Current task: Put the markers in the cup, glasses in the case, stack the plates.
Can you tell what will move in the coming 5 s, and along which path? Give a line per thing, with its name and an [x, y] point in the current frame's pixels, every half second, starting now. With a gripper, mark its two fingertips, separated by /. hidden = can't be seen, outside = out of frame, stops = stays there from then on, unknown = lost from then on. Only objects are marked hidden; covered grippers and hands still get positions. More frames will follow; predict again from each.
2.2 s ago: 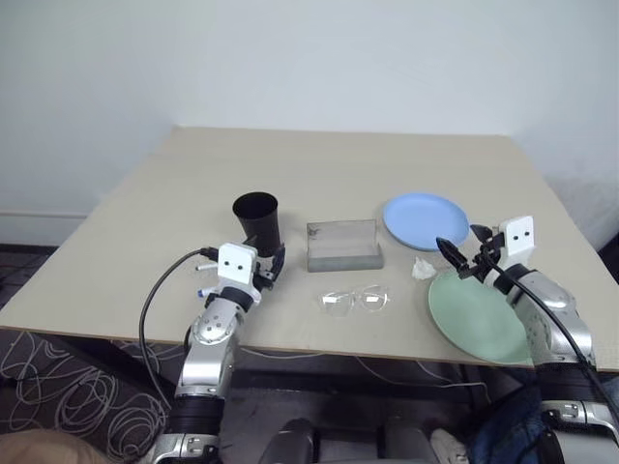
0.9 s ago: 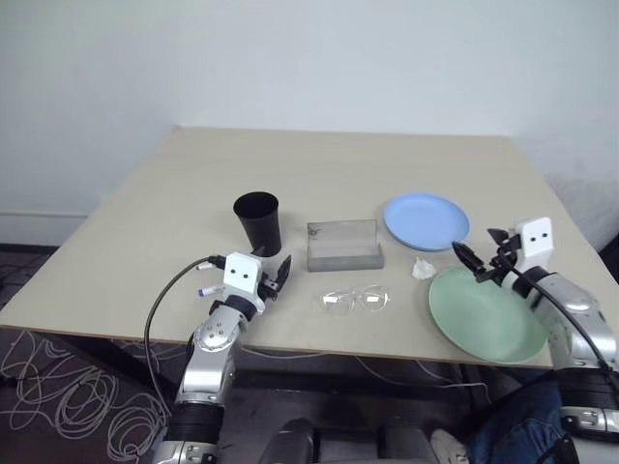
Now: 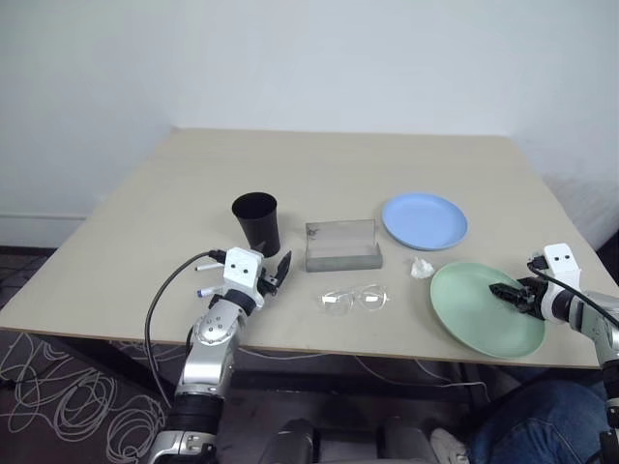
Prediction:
green plate: [487, 309] [465, 297] [437, 256] [417, 210] [419, 213] [414, 217] [409, 216] stops
crumpled white tissue: [423, 269] [412, 264] [400, 259] [399, 260] [399, 260] [395, 260] [389, 259] [389, 259] [389, 258] [389, 248] [400, 238]
gray glasses case: [343, 246] [341, 245] [339, 244] [339, 244] [339, 244] [335, 244] [330, 245] stops
right gripper: [489, 286]/[495, 291] [492, 270]/[497, 275] [469, 228]/[474, 232] [452, 191]/[457, 194] [453, 196]/[459, 194] [434, 195]/[443, 188] [398, 215]/[410, 206] [386, 254]/[395, 241] [383, 259]/[391, 247] [389, 245]/[393, 242] [397, 225]/[408, 217]

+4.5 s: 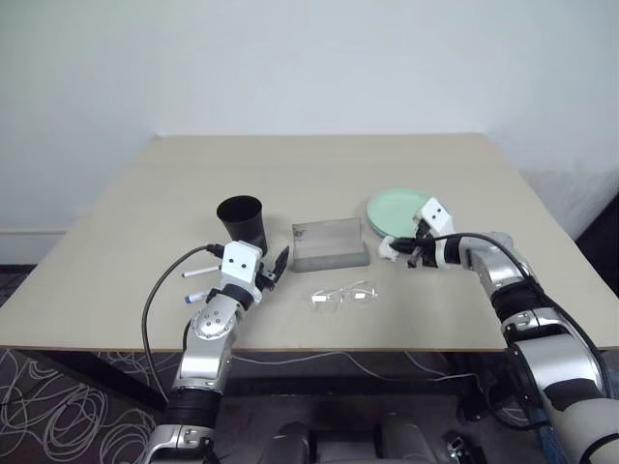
green plate: [409, 216] [409, 216] [409, 216] [409, 216] [409, 216] [409, 216] [409, 216] [413, 216] [420, 217] stops
crumpled white tissue: [389, 248] [400, 238] [411, 228] [411, 228] [411, 228] [411, 228] [411, 228] [415, 229] [421, 230] stops
gray glasses case: [330, 245] [330, 245] [330, 245] [330, 245] [330, 245] [330, 245] [330, 245] [333, 244] [339, 244] stops
blue-capped marker: [221, 290] [221, 290] [221, 290] hidden [221, 290] [221, 290] [222, 289] [223, 288] hidden hidden [231, 282]
left gripper: [263, 236]/[289, 246] [266, 237]/[292, 247] [270, 238]/[295, 249] [311, 256]/[324, 277] [330, 264]/[334, 287] [333, 271]/[333, 292] [334, 275]/[331, 296] [342, 275]/[339, 297] [347, 281]/[345, 301] [353, 282]/[352, 295] [356, 283]/[356, 291]
right gripper: [389, 245]/[393, 242] [397, 225]/[408, 217] [405, 206]/[424, 192] [393, 220]/[410, 206] [388, 227]/[406, 214] [387, 241]/[406, 231] [387, 266]/[406, 255] [380, 288]/[397, 273] [374, 294]/[393, 278] stops

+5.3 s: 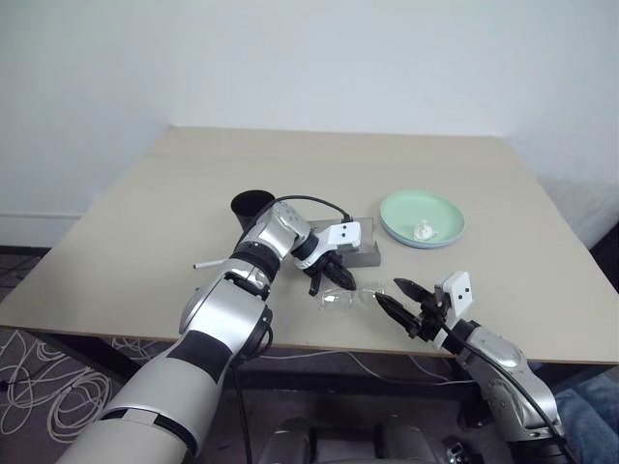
clear eyeglasses: [353, 297] [353, 297] [353, 297] [356, 294] [368, 248] [346, 233] [345, 237] [347, 248] [349, 256] [348, 254] [346, 247]
left gripper: [355, 285]/[355, 290] [355, 287]/[355, 291] [355, 286]/[353, 300] [357, 286]/[357, 291] [368, 240]/[368, 245] [347, 224]/[346, 229] [346, 231]/[345, 236] [347, 246]/[346, 251] [348, 259]/[347, 264] [347, 247]/[346, 258] [344, 230]/[347, 250]
right gripper: [374, 293]/[394, 279] [375, 291]/[395, 277] [373, 289]/[393, 276] [374, 289]/[394, 276] [376, 282]/[396, 270] [385, 273]/[405, 261] [390, 271]/[411, 259] [391, 274]/[412, 262] [388, 269]/[409, 257] [385, 269]/[407, 256] [384, 266]/[404, 254]

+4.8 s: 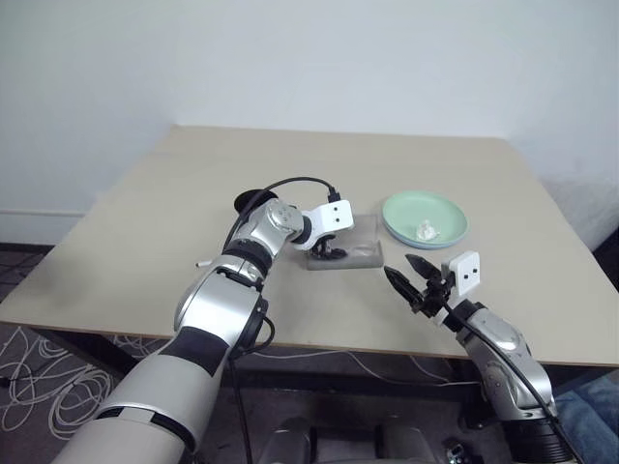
clear eyeglasses: [346, 250] [344, 242] [344, 242] [343, 241] [342, 240] [340, 240] [347, 256] [354, 275] [354, 280] stops
gray glasses case: [343, 243] [342, 244] [342, 245] [341, 244] [340, 243] [339, 243] [347, 255] [355, 275] [358, 280] stops
left gripper: [344, 234]/[347, 254] [342, 225]/[346, 245] [344, 240]/[344, 260] [343, 244]/[343, 263] [342, 247]/[341, 266] [341, 251]/[339, 270] [350, 262]/[351, 277] [358, 284]/[359, 295] [367, 266]/[371, 292] [337, 231]/[342, 246] [337, 246]/[339, 254]
right gripper: [384, 267]/[405, 254] [383, 266]/[403, 254] [382, 266]/[403, 254] [382, 266]/[404, 255] [383, 267]/[404, 255] [383, 267]/[404, 255] [382, 266]/[403, 253] [382, 264]/[403, 252] [381, 264]/[401, 252] [385, 255]/[407, 245] [392, 250]/[413, 239]

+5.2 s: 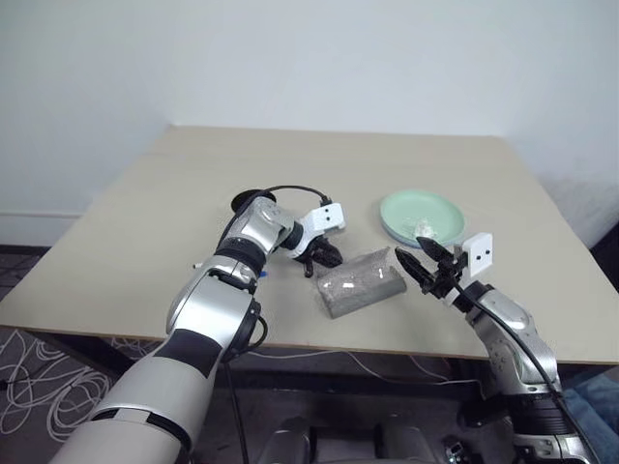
blue-capped marker: [231, 282] [231, 282] [231, 282] [231, 282] [231, 282] [231, 282] [231, 282] [231, 282] [257, 280] [295, 230] [293, 167]
left gripper: [340, 256]/[342, 263] [360, 274]/[360, 281] [356, 281]/[357, 289] [313, 244]/[317, 259] [260, 262]/[265, 294] [235, 260]/[241, 288] [233, 267]/[237, 293] [233, 276]/[235, 295] [258, 277]/[259, 284] [296, 227]/[298, 235] [292, 167]/[298, 171]
right gripper: [395, 248]/[416, 237] [399, 273]/[417, 256] [393, 273]/[409, 253] [386, 275]/[401, 255] [380, 275]/[394, 254] [372, 272]/[386, 251] [370, 273]/[384, 254] [368, 275]/[383, 255] [368, 274]/[383, 255] [368, 272]/[382, 252] [369, 266]/[382, 246]

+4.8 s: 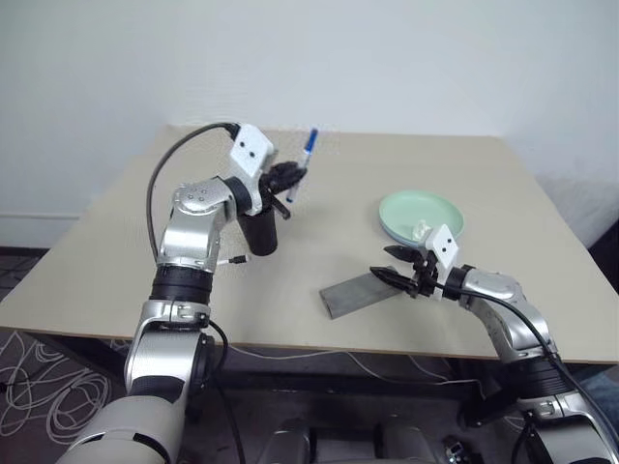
blue-capped marker: [302, 165] [281, 169] [260, 172] [259, 187] [261, 208] [263, 224] stops
left gripper: [301, 165]/[307, 170] [279, 169]/[286, 173] [257, 173]/[265, 175] [250, 167]/[263, 173] [244, 152]/[262, 167] [248, 154]/[264, 177] [227, 200]/[238, 223] [206, 246]/[213, 269] [215, 249]/[222, 270] [221, 249]/[229, 271] [223, 255]/[231, 280]
right gripper: [369, 269]/[383, 248] [368, 263]/[381, 243] [366, 257]/[379, 237] [367, 252]/[380, 230] [365, 250]/[377, 229] [363, 249]/[374, 228] [358, 250]/[370, 230] [354, 251]/[367, 231] [356, 255]/[369, 236] [358, 260]/[371, 241] [358, 266]/[372, 247]

